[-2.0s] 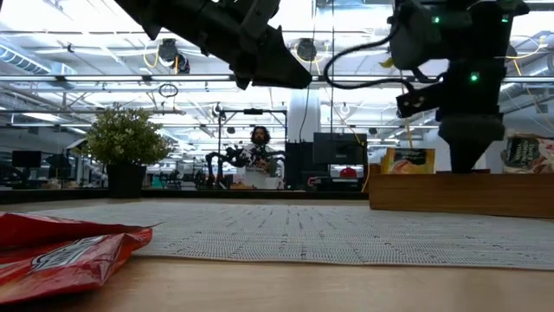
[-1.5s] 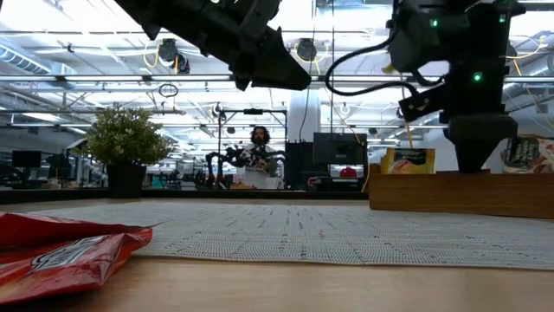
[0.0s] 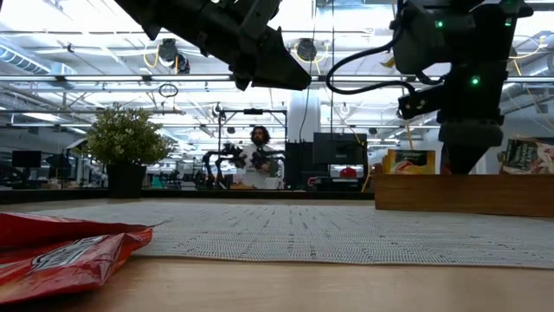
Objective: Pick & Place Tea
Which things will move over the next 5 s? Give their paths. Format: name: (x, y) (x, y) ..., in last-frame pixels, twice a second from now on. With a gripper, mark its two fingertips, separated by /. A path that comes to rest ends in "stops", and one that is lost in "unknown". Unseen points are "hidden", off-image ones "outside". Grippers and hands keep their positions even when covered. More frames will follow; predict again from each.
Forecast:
red tea packet: (455, 180) (454, 180) (453, 179) (454, 178) (459, 177) (463, 175) (466, 176) (470, 176) (473, 177) hidden hidden
robot's right gripper: (461, 174)/(461, 174) (468, 178)/(468, 176) (447, 139)/(445, 135) (452, 148)/(443, 146) (462, 166)/(453, 164) (462, 165)/(462, 165) (461, 152)/(461, 152) (478, 164)/(478, 164) (476, 164)/(476, 163) (458, 156)/(460, 149) (451, 149)/(452, 149)

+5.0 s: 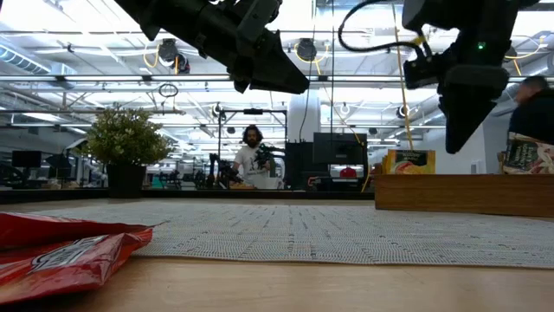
red tea packet: hidden (474, 183) hidden hidden (452, 179) (455, 179) hidden hidden hidden hidden hidden
yellow tea packet: (410, 172) (410, 172) (410, 172) (409, 172) (407, 172) (407, 172) (405, 169) (403, 162) (404, 162) (405, 167) (404, 167)
robot's left gripper: (308, 89)/(310, 86) (307, 89)/(310, 86) (308, 88)/(311, 85) (308, 88)/(311, 85) (308, 88)/(311, 85) (308, 88)/(311, 85) (308, 88)/(311, 85) (303, 95)/(305, 93) (283, 79)/(284, 76) (284, 79)/(285, 77) (251, 96)/(250, 91)
robot's right gripper: (451, 149)/(452, 149) (466, 171)/(466, 171) (481, 198)/(481, 198) (461, 188)/(461, 188) (452, 181)/(452, 181) (442, 168)/(442, 168) (436, 161)/(436, 161) (407, 131)/(407, 131) (396, 107)/(396, 107) (397, 150)/(397, 150) (385, 90)/(385, 90)

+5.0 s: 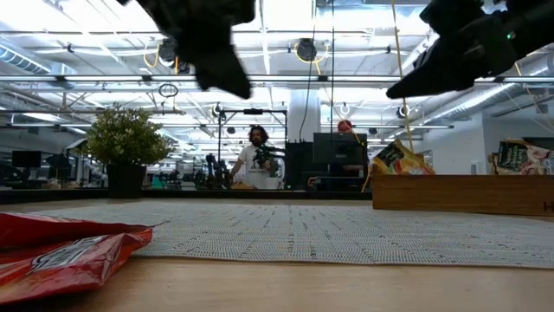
red tea packet: hidden hidden hidden hidden hidden (140, 86) (242, 68) (312, 64) (316, 77) (318, 85) (319, 85)
robot's left gripper: (251, 96)/(250, 91) outside outside outside outside outside (268, 73)/(268, 74) (322, 87)/(322, 89) (324, 87)/(325, 88) (317, 91)/(317, 93) (315, 89)/(316, 91)
robot's right gripper: (385, 90)/(385, 90) (398, 103)/(398, 103) (391, 81)/(391, 81) (391, 81)/(391, 81) (391, 81)/(391, 81) (391, 81)/(391, 81) (389, 68)/(389, 68) (372, 71)/(373, 84) (342, 72)/(343, 87) (333, 79)/(335, 88) (335, 81)/(335, 81)

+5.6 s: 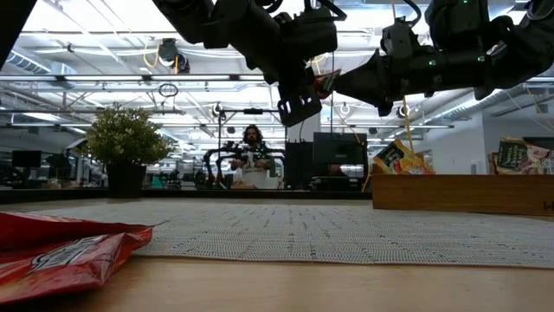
red tea packet: (320, 85) (320, 86) (328, 87) (382, 95) (448, 118) (469, 153) (466, 175) (459, 178) (462, 181) hidden hidden
robot's left gripper: (315, 89)/(316, 91) (316, 89)/(317, 91) (319, 87)/(321, 91) (329, 58)/(340, 64) (352, 82)/(357, 80) (345, 95)/(350, 93) stops
robot's right gripper: (335, 81)/(336, 85) (333, 78)/(335, 88) (336, 82)/(336, 82) (369, 80)/(369, 80) (460, 101)/(460, 101) (460, 135)/(460, 135) (449, 162)/(449, 162) (451, 164)/(444, 162) (448, 145)/(440, 145) (472, 181)/(472, 181) (480, 208)/(480, 208)

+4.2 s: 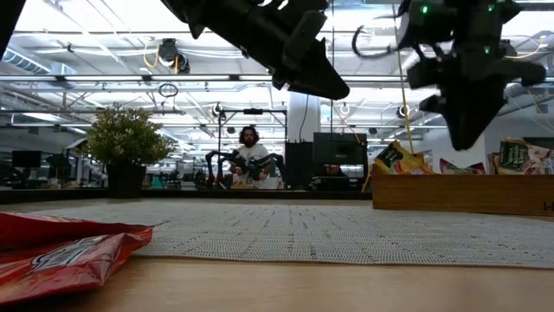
red tea packet: (462, 181) hidden hidden hidden hidden hidden hidden hidden (435, 185) stops
yellow tea packet: (404, 167) (402, 167) (390, 170) (388, 170) (383, 170) (377, 170) (383, 171) stops
wooden tea box: (474, 192) (474, 192) (463, 192) (459, 192) (454, 192) stops
robot's left gripper: (344, 96)/(349, 94) (343, 97)/(349, 95) (344, 97)/(349, 95) (344, 97)/(349, 94) (343, 97)/(349, 95) (343, 97)/(349, 95) (343, 97)/(349, 94) (342, 97)/(348, 95) (341, 100)/(346, 98) (221, 115)/(219, 112) outside
robot's right gripper: (460, 145)/(456, 146) (479, 193)/(479, 193) (457, 201)/(457, 201) (443, 180)/(443, 180) (430, 201)/(430, 201) (426, 196)/(426, 196) (421, 186)/(421, 186) (424, 181)/(424, 181) (407, 144)/(407, 144) (385, 90)/(385, 90) (390, 83)/(390, 84)

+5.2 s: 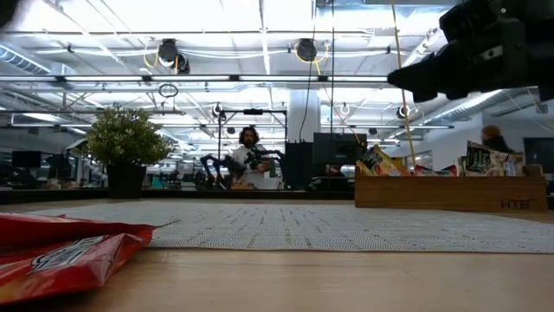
red tea packet: hidden hidden hidden hidden hidden (43, 175) (103, 153) (203, 116) (302, 79) (319, 80) (316, 84)
robot's left gripper: outside outside outside outside outside outside outside (278, 42)/(278, 42) (317, 63)/(317, 63) (317, 70)/(317, 70) (314, 73)/(314, 73)
robot's right gripper: (389, 70)/(387, 72) (388, 53)/(384, 57) (388, 57)/(384, 60) (388, 60)/(384, 63) (388, 60)/(384, 63) (388, 60)/(384, 63) (388, 60)/(384, 63) (377, 61)/(375, 66) (342, 63)/(338, 76) (329, 75)/(328, 87) (330, 82)/(330, 91)

